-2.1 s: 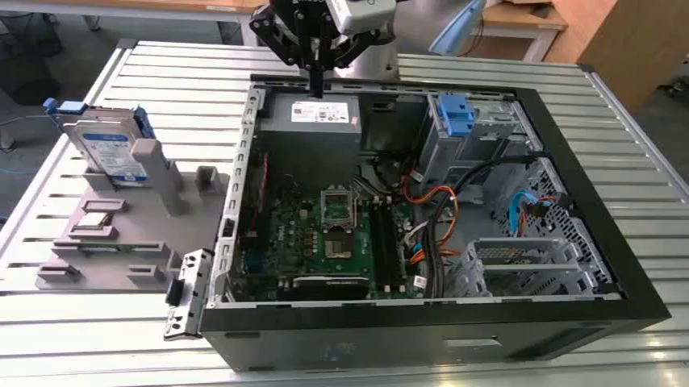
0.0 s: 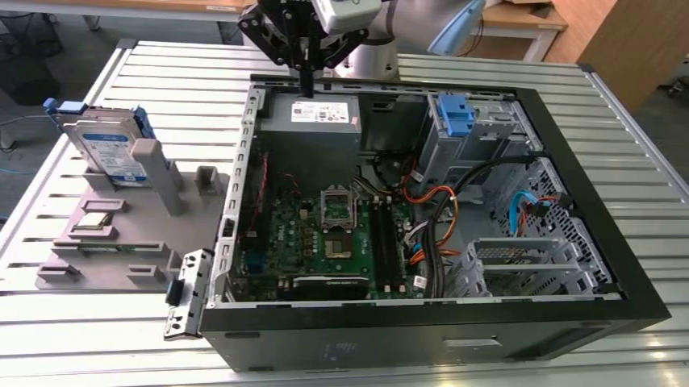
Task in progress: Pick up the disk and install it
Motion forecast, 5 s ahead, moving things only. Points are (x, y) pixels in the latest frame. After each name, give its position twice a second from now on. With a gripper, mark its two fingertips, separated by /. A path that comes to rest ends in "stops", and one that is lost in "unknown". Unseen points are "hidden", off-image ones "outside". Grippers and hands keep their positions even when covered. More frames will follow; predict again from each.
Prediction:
gripper: (304, 99)/(304, 99) (301, 99)/(301, 99) (300, 99)/(300, 99) (300, 99)/(299, 99) (297, 99)/(297, 99) (294, 99)/(294, 99) (292, 99)/(292, 99) (292, 99)/(291, 99) (288, 99)/(288, 99) stops

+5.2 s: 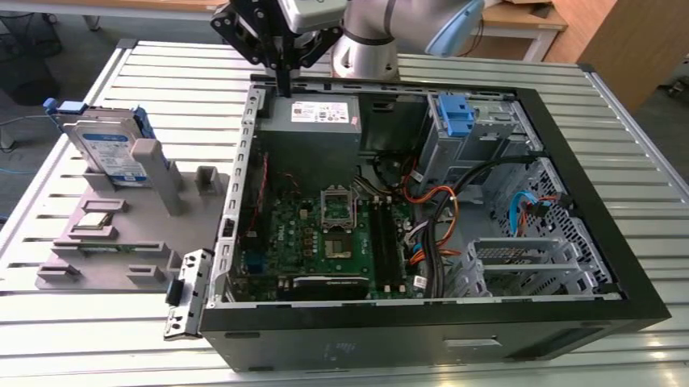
gripper: (283, 99)/(282, 99) (280, 99)/(280, 99) (277, 99)/(277, 99) (275, 99)/(275, 99) (271, 100)/(271, 100) (267, 100)/(267, 100) (263, 100)/(263, 100) (258, 100)/(258, 100) (254, 100)/(253, 100) (249, 100)/(248, 100) (243, 100)/(243, 100)

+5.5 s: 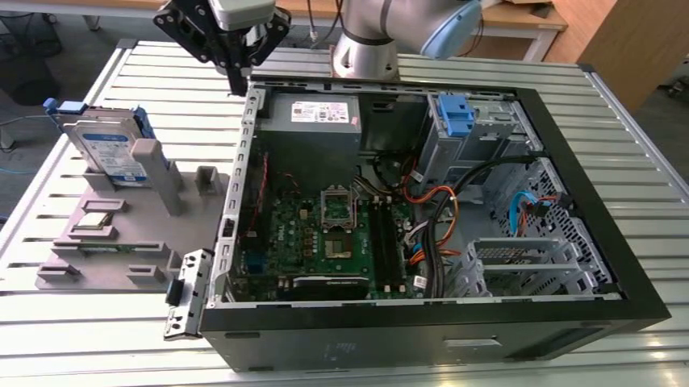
gripper: (237, 100)/(237, 100) (228, 100)/(228, 100) (220, 100)/(220, 100) (212, 100)/(212, 100) (204, 101)/(204, 101) (196, 101)/(196, 101) (186, 101)/(186, 101) (176, 101)/(176, 101) (167, 101)/(167, 101) (158, 101)/(158, 101) (149, 101)/(149, 101)

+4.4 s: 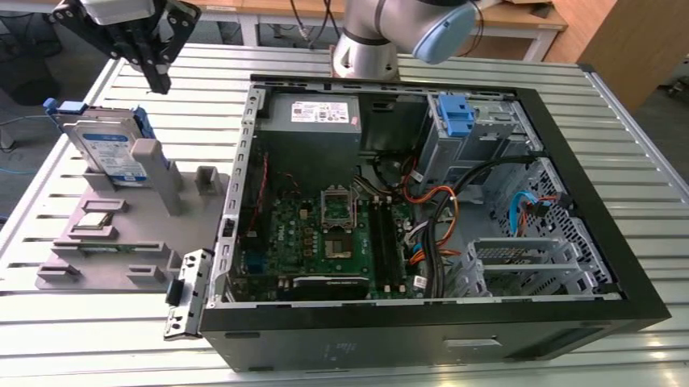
gripper: (159, 101)/(159, 101) (151, 101)/(151, 101) (143, 101)/(142, 101) (135, 102)/(135, 102) (128, 102)/(128, 102) (126, 102)/(126, 102) (125, 102)/(125, 102) (125, 102)/(125, 102) (120, 102)/(120, 102) (112, 102)/(112, 102) (103, 103)/(103, 103)

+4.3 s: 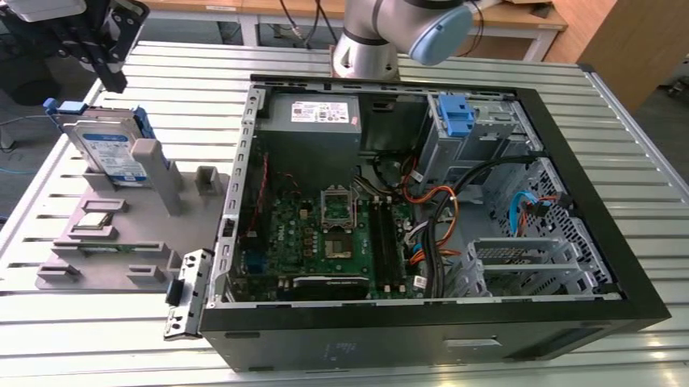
gripper: (116, 102)/(116, 102) (107, 103)/(106, 103) (98, 103)/(98, 103) (92, 104)/(92, 104) stops

